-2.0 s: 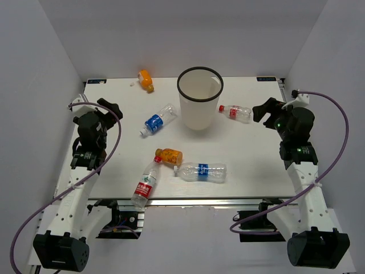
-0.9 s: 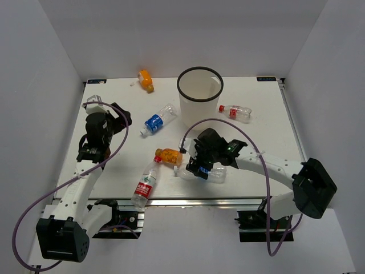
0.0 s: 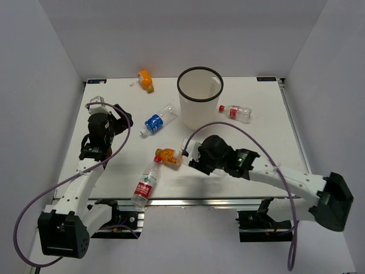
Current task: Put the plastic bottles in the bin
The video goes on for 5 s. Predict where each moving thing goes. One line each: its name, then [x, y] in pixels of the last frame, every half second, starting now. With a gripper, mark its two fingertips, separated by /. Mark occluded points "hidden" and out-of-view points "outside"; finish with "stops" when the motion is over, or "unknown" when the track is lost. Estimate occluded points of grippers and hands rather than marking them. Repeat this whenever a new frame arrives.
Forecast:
clear bottle with blue label: [202, 163] [218, 58] [204, 62] [203, 91] [201, 102] [201, 103] stops
large bottle with red label: [146, 182] [146, 182] [146, 182] [146, 182] [146, 184] [143, 182] [154, 123] [189, 56] [205, 65] [196, 102] [194, 106]
robot's left gripper: [113, 122]/[130, 115] [119, 126]/[134, 119] [129, 146]/[142, 136] [141, 171]/[159, 167] [140, 179]/[159, 177] [141, 181]/[151, 180] [142, 130]/[152, 129] [185, 41]/[197, 44] [198, 56]/[208, 59] [189, 61]/[208, 68] [172, 54]/[194, 58]
robot's right gripper: [196, 166]/[199, 157] [208, 55]/[220, 50] [194, 60]/[207, 57] [202, 67]/[219, 63] [215, 74]/[232, 70] [229, 75]/[247, 72] [248, 74]/[266, 75] [259, 81]/[277, 82] [261, 84]/[279, 85] [239, 96]/[252, 86] [231, 105]/[241, 97]

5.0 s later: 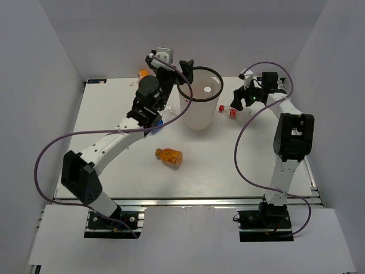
small bottle with red label: [236, 112] [236, 112] [243, 99] [235, 81] [205, 75] [190, 81] [194, 89] [195, 92] stops
orange juice bottle: [169, 156] [169, 156] [169, 156] [169, 156] [169, 156] [169, 156] [169, 156] [169, 156] [169, 156] [168, 147] [172, 107]
robot's left gripper: [169, 56]/[191, 60] [124, 114]/[143, 106] [127, 134]/[143, 125] [127, 139]/[143, 130] [129, 141]/[144, 131] [126, 143]/[142, 133] [133, 147]/[147, 136] [150, 157]/[163, 145] [159, 161]/[171, 149] [163, 156]/[170, 149] [161, 102]/[172, 98]
robot's right gripper: [230, 105]/[240, 97] [226, 114]/[236, 105] [232, 110]/[241, 104] [233, 59]/[246, 50] [193, 69]/[200, 61] [185, 76]/[195, 65] [193, 71]/[206, 58] [219, 87]/[238, 77] [233, 91]/[254, 85] [237, 91]/[259, 87] [247, 90]/[270, 87]

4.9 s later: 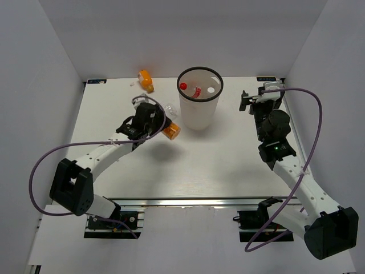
large bottle with red label: [194, 106] [194, 106] hidden hidden hidden [198, 110] [197, 110] [197, 110] [200, 109] stops
small bottle with red label: [195, 92] [195, 92] [195, 92] hidden hidden [197, 101] [196, 100] [196, 100] [198, 100] stops
orange juice bottle: [168, 127] [181, 59] [197, 69] [206, 84] [205, 91] [202, 96] [201, 99] [201, 99] [203, 99] stops
clear bottle with blue label: [159, 120] [159, 120] [159, 120] [159, 120] [159, 120] [159, 120] [159, 120] [159, 120] [158, 120] [156, 119] [146, 85]
robot's left gripper: [160, 126]/[170, 121] [173, 52]/[186, 53] [200, 63]/[212, 68] [200, 72]/[211, 78] [196, 75]/[211, 82] [199, 52]/[218, 61] [123, 57]/[142, 63] [149, 98]/[157, 107] [163, 106]/[171, 114] [162, 110]/[167, 114] [147, 78]/[156, 82]
robot's right gripper: [244, 90]/[267, 87] [252, 89]/[275, 87] [258, 89]/[281, 88] [259, 89]/[283, 88] [259, 89]/[283, 88] [255, 90]/[278, 88] [249, 92]/[271, 88] [245, 92]/[267, 88] [244, 94]/[265, 90] [245, 93]/[266, 89] [249, 91]/[272, 87]

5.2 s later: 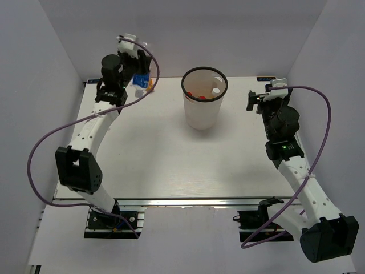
clear bottle with blue label: [142, 70] [167, 37] [196, 48] [203, 61] [203, 77] [205, 85] stops
robot's left gripper: [141, 54]/[151, 57] [159, 21]/[168, 23] [193, 29]/[201, 34] [203, 48]/[210, 52] [201, 62]/[211, 68] [203, 63]/[215, 72] [190, 39]/[207, 48] [137, 36]/[156, 30] [141, 75]/[156, 69] [134, 79]/[148, 72] [140, 87]/[153, 81]
robot's right gripper: [251, 90]/[274, 87] [254, 90]/[277, 87] [256, 90]/[278, 88] [255, 91]/[278, 88] [254, 92]/[276, 90] [253, 93]/[275, 90] [251, 94]/[273, 90] [249, 95]/[270, 92] [248, 97]/[268, 94] stops

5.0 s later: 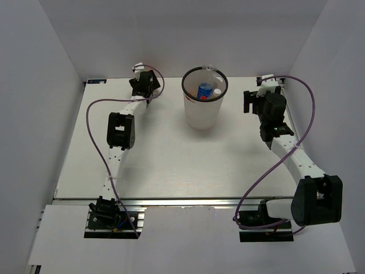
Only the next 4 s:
orange juice bottle: hidden [147, 82] [143, 68] [182, 66] [199, 78] [202, 80] [199, 85] [195, 91] [195, 91]
robot's left gripper: [140, 88]/[153, 82] [141, 82]/[150, 78] [138, 71]/[149, 69] [178, 53]/[182, 63] [199, 77]/[196, 87] [201, 76]/[198, 86] [201, 73]/[200, 86] [198, 57]/[203, 69] [108, 60]/[128, 51]
robot's right gripper: [247, 98]/[267, 95] [247, 100]/[266, 96] [248, 95]/[268, 91] [248, 95]/[269, 91] [249, 95]/[270, 91] [249, 95]/[271, 91] [250, 95]/[271, 91] [250, 95]/[272, 91] [258, 97]/[279, 98]

